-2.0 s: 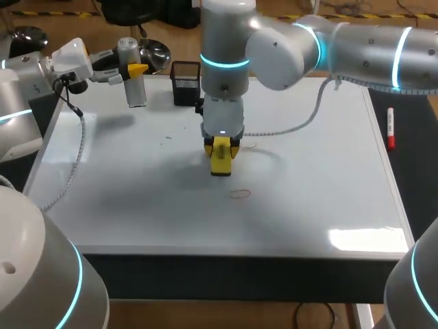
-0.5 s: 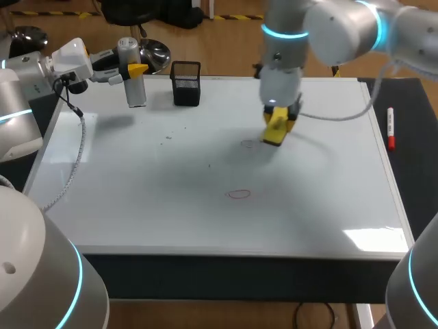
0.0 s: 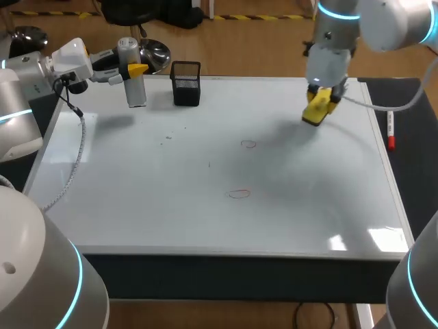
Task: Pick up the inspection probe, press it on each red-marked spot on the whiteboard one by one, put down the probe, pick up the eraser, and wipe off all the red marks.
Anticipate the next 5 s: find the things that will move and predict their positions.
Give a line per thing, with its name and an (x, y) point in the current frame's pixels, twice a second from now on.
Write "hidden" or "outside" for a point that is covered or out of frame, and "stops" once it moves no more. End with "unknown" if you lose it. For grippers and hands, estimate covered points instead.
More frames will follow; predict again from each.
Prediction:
grey cylindrical inspection probe: (132, 73) (132, 73) (137, 74) (142, 75) (155, 77) (201, 83) (236, 97) (250, 105) (251, 112) stops
yellow whiteboard eraser: (319, 107) (338, 97) (339, 95) (341, 93) stops
robot's left gripper: (139, 57) (139, 57) (139, 57) (139, 57) (164, 62) (211, 69) (248, 84) (262, 92) (263, 98) (262, 101) (260, 95)
robot's right gripper: (322, 106) (342, 96) (346, 92) stops

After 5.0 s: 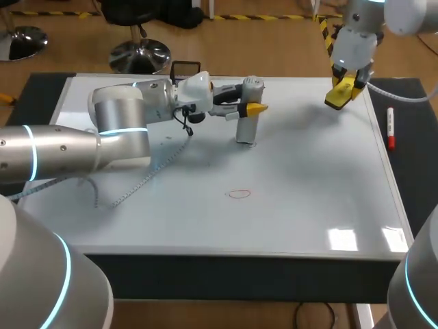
grey cylindrical inspection probe: (250, 110) (233, 98) (194, 88) (156, 82) (139, 77) (133, 76) stops
yellow whiteboard eraser: (342, 92) (342, 92) (342, 92) (342, 92) (342, 92) (342, 92) (320, 96) (299, 101) (261, 123) (244, 131) (234, 140)
robot's left gripper: (260, 95) (242, 83) (201, 72) (163, 65) (145, 60) (138, 58) stops
robot's right gripper: (346, 92) (346, 92) (346, 92) (346, 92) (346, 92) (346, 92) (337, 93) (303, 98) (264, 119) (240, 126) (234, 138)

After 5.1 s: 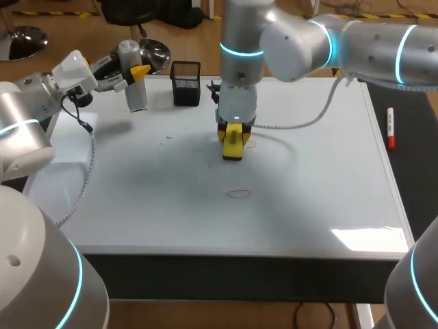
grey cylindrical inspection probe: (133, 76) (133, 76) (133, 76) (133, 76) (133, 76) (133, 76) (133, 76) (133, 76) (135, 76) (151, 92) (177, 117)
yellow whiteboard eraser: (233, 141) (243, 142) (259, 141) (263, 141) (277, 124) (302, 117) (327, 103) (332, 99) stops
robot's left gripper: (138, 58) (138, 58) (138, 58) (138, 58) (138, 58) (138, 58) (138, 58) (138, 58) (138, 58) (155, 72) (186, 106)
robot's right gripper: (234, 139) (241, 140) (260, 139) (265, 139) (277, 120) (304, 114) (330, 100) (333, 97) stops

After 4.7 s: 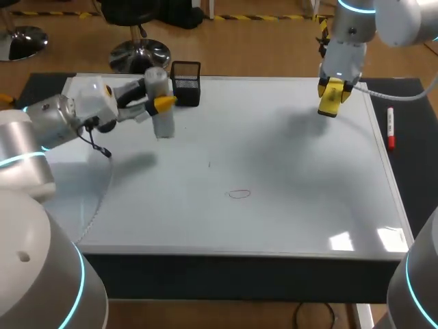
grey cylindrical inspection probe: (160, 103) (188, 127) (215, 151) (235, 165) (242, 164) (242, 163) (240, 155) (227, 142) (192, 118) (158, 94) (147, 84)
robot's left gripper: (166, 86) (201, 123) (230, 148) (248, 151) (253, 150) (253, 149) (251, 142) (240, 129) (199, 102) (161, 73) (148, 64)

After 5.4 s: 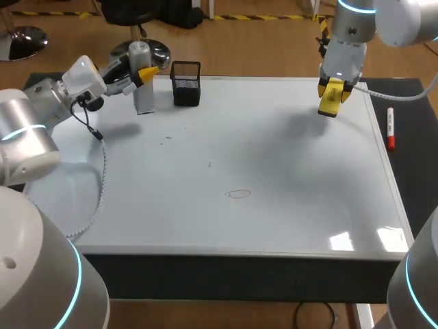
yellow whiteboard eraser: (332, 97) (325, 100) (301, 109) (267, 138) (244, 165) (230, 182) (222, 192) (226, 192) (240, 190) (254, 187) (240, 180)
robot's right gripper: (333, 96) (332, 97) (300, 104) (265, 138) (236, 169) (223, 183) (222, 191) (226, 190) (240, 188) (258, 187) (240, 175)

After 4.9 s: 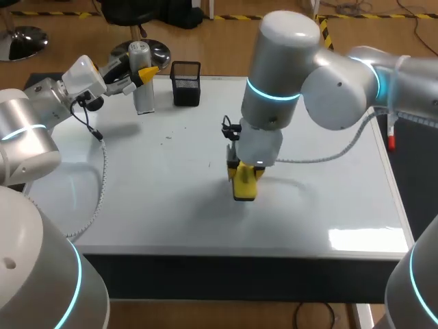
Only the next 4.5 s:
yellow whiteboard eraser: (244, 179) (225, 186) (232, 188) (238, 189) (246, 189) (259, 179) (272, 170) (286, 165) (301, 160) (309, 157)
robot's right gripper: (245, 177) (226, 183) (214, 188) (229, 189) (247, 188) (256, 181) (272, 168) (294, 159) (310, 153) (314, 150)

